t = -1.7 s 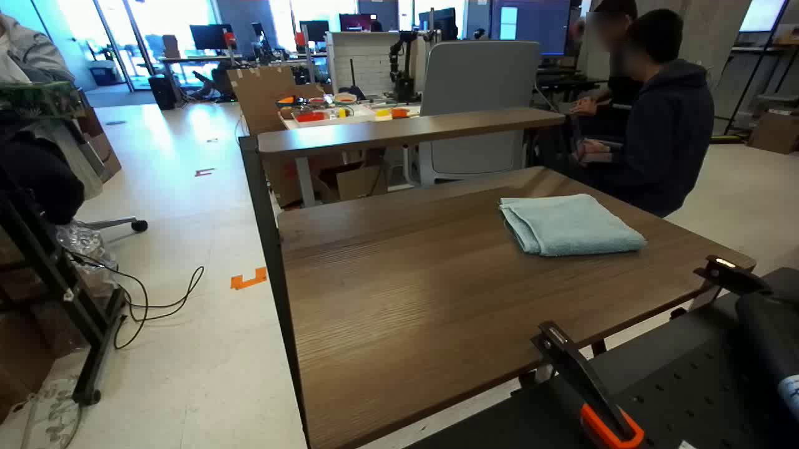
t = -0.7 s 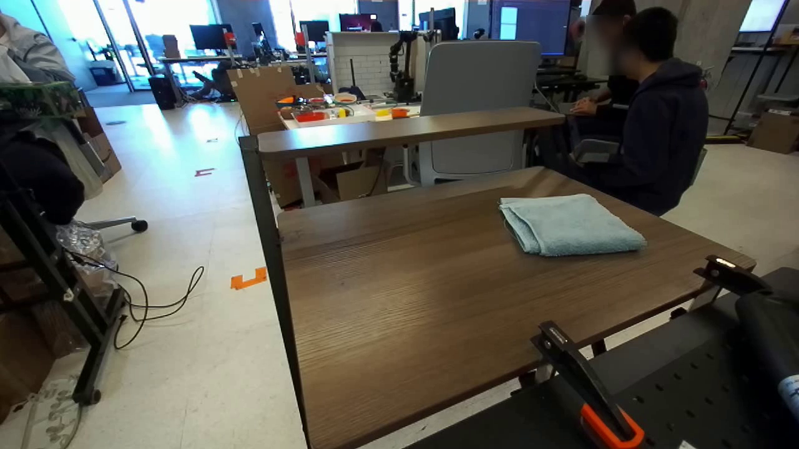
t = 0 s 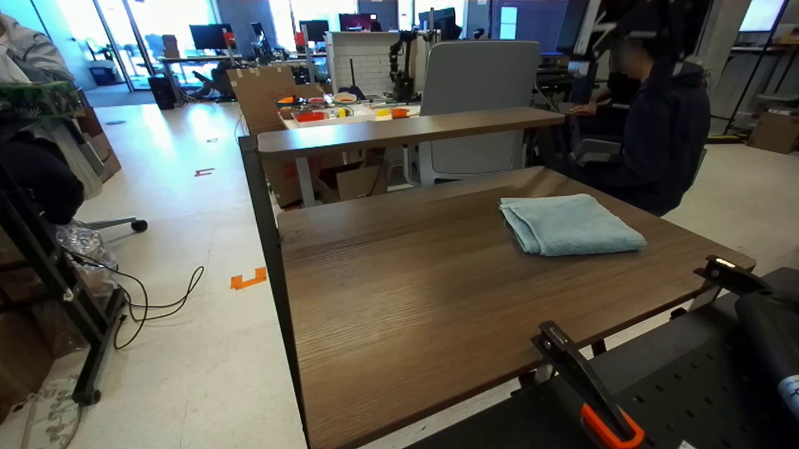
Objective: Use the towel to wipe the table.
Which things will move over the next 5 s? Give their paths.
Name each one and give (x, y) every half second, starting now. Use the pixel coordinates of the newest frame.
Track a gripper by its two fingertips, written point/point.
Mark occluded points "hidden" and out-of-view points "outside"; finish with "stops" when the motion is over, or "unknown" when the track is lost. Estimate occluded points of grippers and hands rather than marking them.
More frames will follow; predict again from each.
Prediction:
light blue folded towel: (568, 224) (568, 224) (568, 224) (568, 224) (566, 224) (549, 224) (511, 240) (474, 273) (447, 281) (451, 268) (451, 268)
gripper: (651, 101)/(584, 104) (621, 167)/(565, 176) (620, 168)/(564, 177) (615, 192)/(560, 199) (611, 218)/(559, 224) (586, 231)/(536, 232) (547, 248)/(498, 252) (514, 277)/(466, 298) (489, 269)/(440, 289) (498, 231)/(450, 239) (493, 236)/(445, 245)

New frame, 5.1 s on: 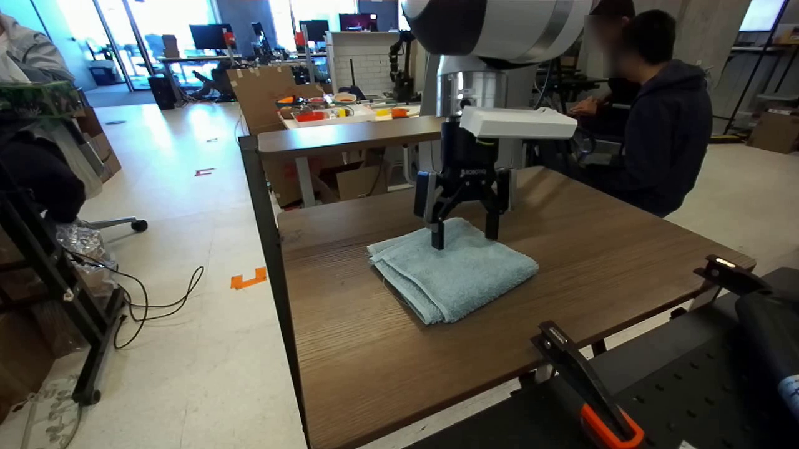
light blue folded towel: (451, 268) (409, 268) (392, 249) (423, 239) (470, 234) (517, 228) (534, 229) (566, 215) (565, 201) (578, 205) (615, 224)
gripper: (490, 239)/(441, 248) (442, 253)/(389, 263) (414, 248)/(362, 256) (452, 226)/(405, 229) (502, 219)/(457, 219) (546, 230)/(499, 231) (553, 235)/(505, 237) (593, 224)/(544, 224) (588, 213)/(543, 206) (591, 212)/(545, 213) (656, 222)/(608, 235)

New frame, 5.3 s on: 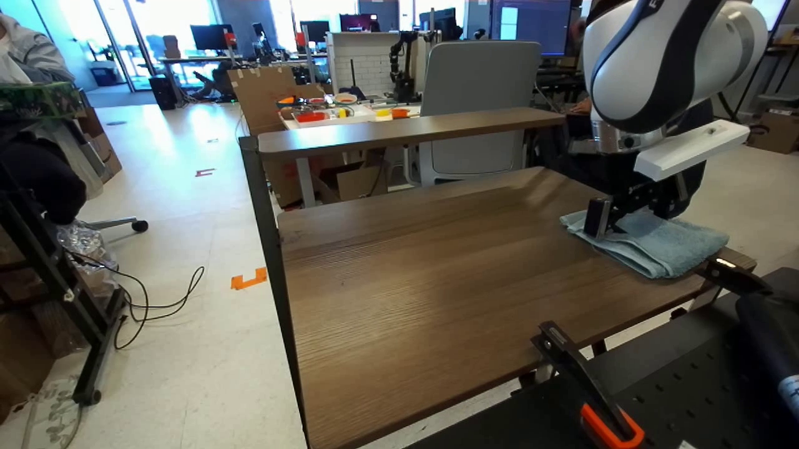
light blue folded towel: (643, 241) (562, 267) (458, 309) (414, 316) (434, 272) (442, 242) (422, 239) (406, 236) (401, 229) (396, 222) (431, 215)
gripper: (660, 229)/(619, 251) (575, 244)/(542, 276) (473, 281)/(435, 325) (421, 285)/(375, 329) (460, 247)/(419, 267) (473, 233)/(431, 237) (472, 232)/(430, 236) (420, 229)/(376, 232) (363, 226)/(315, 226) (385, 222)/(341, 216) (456, 203)/(416, 197)

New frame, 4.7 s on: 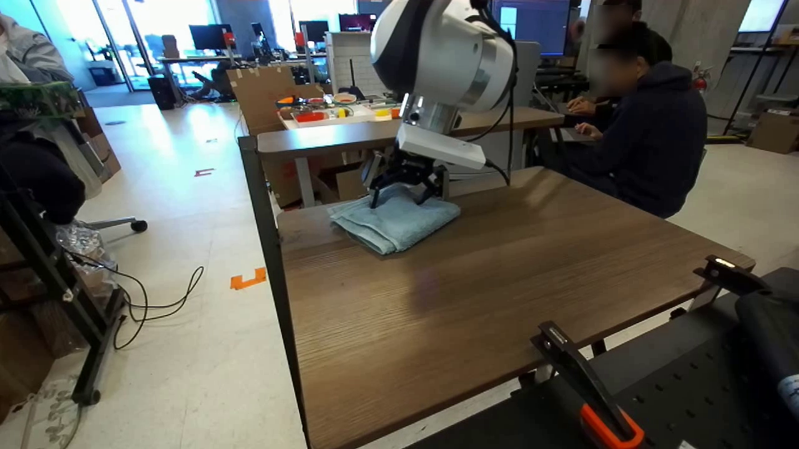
light blue folded towel: (393, 218) (464, 213) (513, 207) (529, 201) (545, 196) (570, 187) (581, 194) (613, 228) (574, 245) (516, 256) (488, 238)
gripper: (416, 214)/(374, 207) (490, 198)/(449, 195) (560, 206)/(514, 205) (567, 208)/(521, 206) (567, 204)/(522, 200) (606, 190)/(561, 184) (607, 198)/(561, 194) (635, 228)/(586, 234) (614, 236)/(570, 249) (533, 253)/(491, 270) (506, 223)/(464, 231)

